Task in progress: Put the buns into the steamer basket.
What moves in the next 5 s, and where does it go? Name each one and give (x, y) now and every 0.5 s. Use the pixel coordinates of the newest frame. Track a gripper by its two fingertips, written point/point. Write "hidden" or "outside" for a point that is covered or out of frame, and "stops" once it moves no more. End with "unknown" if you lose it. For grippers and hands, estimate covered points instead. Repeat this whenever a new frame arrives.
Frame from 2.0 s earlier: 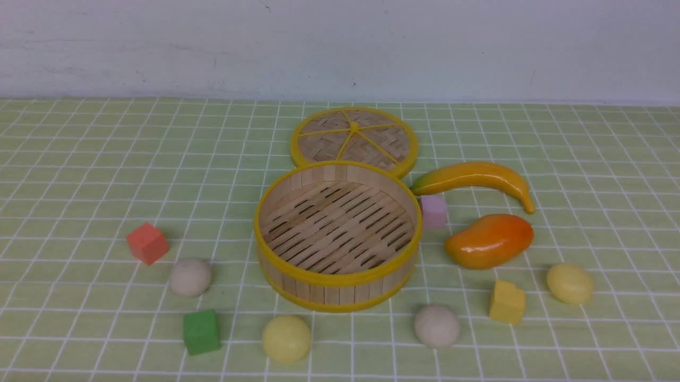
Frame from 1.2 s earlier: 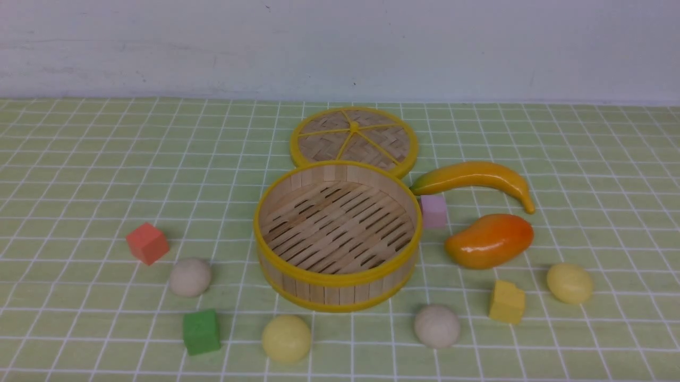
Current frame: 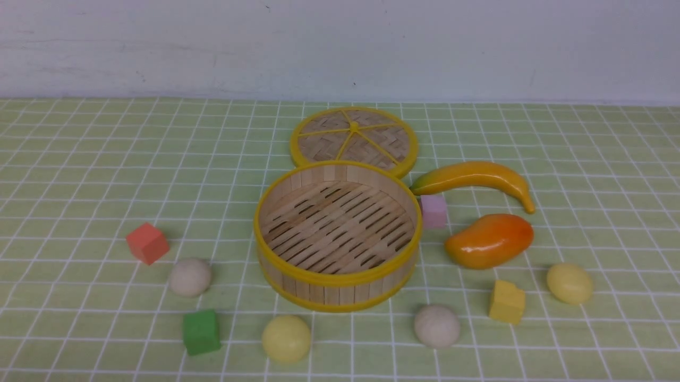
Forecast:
white bun: (190, 277) (190, 277) (190, 277) (190, 277) (190, 277) (190, 277) (190, 277) (190, 277) (190, 279) (192, 278) (197, 255)
robot's left gripper: outside outside outside (115, 246)/(135, 232) (172, 241)/(191, 233) (157, 255)/(179, 253) (172, 267)/(194, 267) (181, 256)/(201, 256) (179, 260)/(200, 260) (186, 273)/(199, 273) (191, 258)/(191, 258)

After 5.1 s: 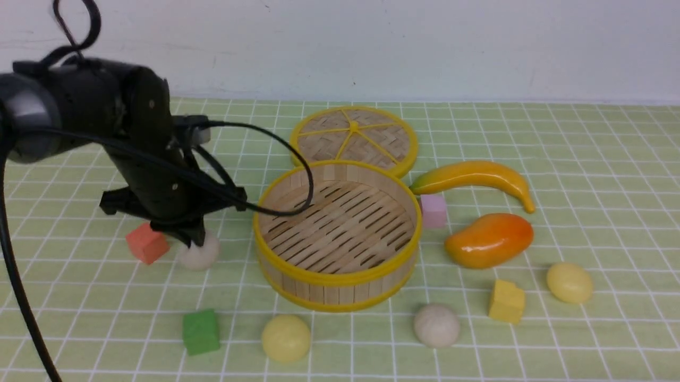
white bun: (198, 250) (277, 178) (296, 208) (299, 210) stops
yellow bun: (286, 338) (286, 338) (286, 338) (286, 338) (286, 338) (286, 338) (286, 339) (286, 341) (286, 342) (285, 343) (291, 314)
robot's left gripper: (199, 240)/(199, 240) (274, 167)/(274, 167) (295, 198)/(296, 198) (291, 202)/(302, 200) (259, 185)/(298, 184) (212, 164)/(261, 160) (256, 318)/(304, 320) (263, 313)/(310, 317) (276, 330)/(314, 333) (288, 335)/(299, 336) (287, 311)/(295, 312)

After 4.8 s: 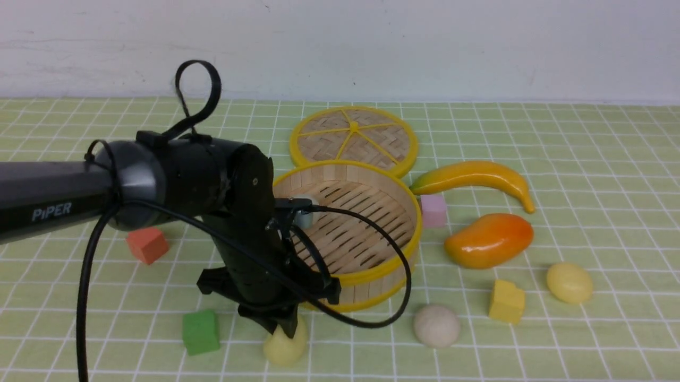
yellow bun: (285, 342) (301, 272) (310, 258) (319, 247) stops
robot's left gripper: (286, 331)/(294, 332) (299, 263)/(307, 264) (317, 224)/(325, 225) (305, 240)/(335, 243) (262, 202)/(304, 208) (141, 113)/(141, 113) (34, 316)/(34, 316) (36, 348)/(36, 348) (46, 292)/(46, 292) outside outside

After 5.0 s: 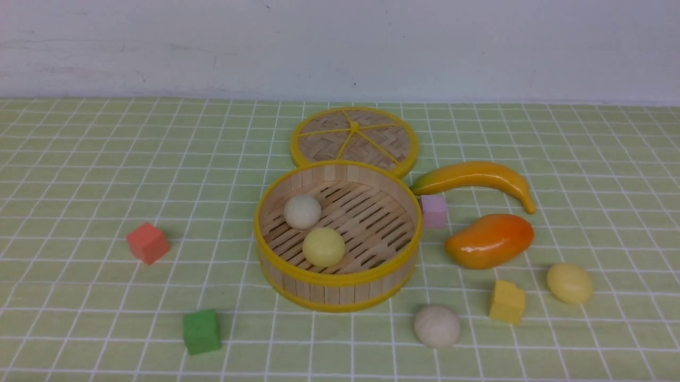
robot's right gripper: outside outside outside outside outside outside outside outside (574, 215)/(596, 218) (439, 280)/(458, 274) (435, 311)/(454, 303)

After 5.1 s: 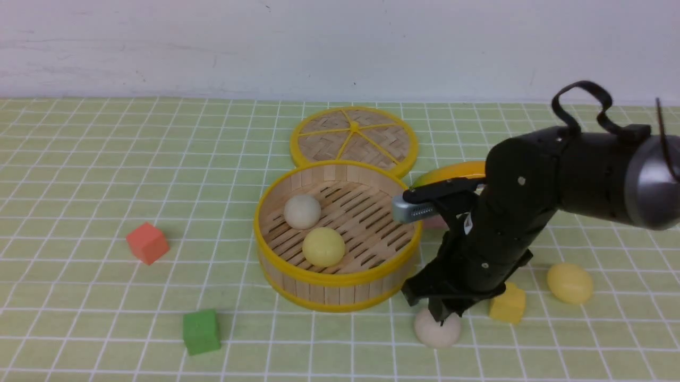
white bun: (437, 326) (437, 319) (430, 291) (392, 185) (383, 219) (380, 233) stops
yellow bun: (569, 283) (569, 283) (569, 283) (569, 283) (569, 283) (569, 283) (569, 283) (569, 283) (569, 283) (569, 283) (527, 191)
robot's right gripper: (433, 314)/(451, 307) (433, 327)/(446, 321) (435, 289)/(437, 288) (394, 177)/(395, 176) (378, 220)/(384, 218) (387, 206)/(417, 197) (589, 203)/(629, 210) (581, 265)/(615, 275) (564, 263)/(594, 272) (575, 272)/(577, 273) (551, 183)/(553, 183)

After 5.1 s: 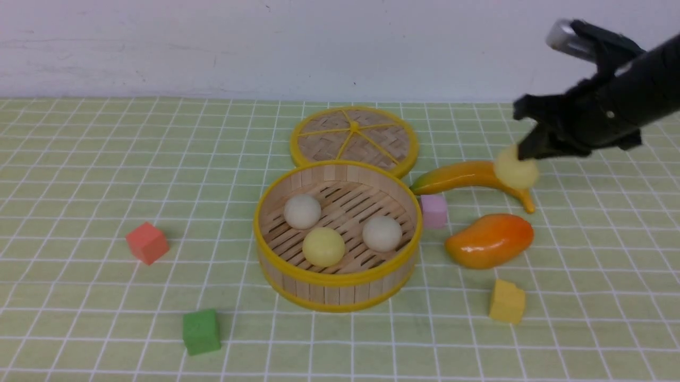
yellow bun: (516, 168) (343, 176) (344, 196) stops
robot's right gripper: (519, 151)/(521, 152) (347, 162)/(349, 162) (341, 184)/(361, 182) (412, 104)/(448, 101) (645, 16)/(645, 16) outside outside outside outside stops

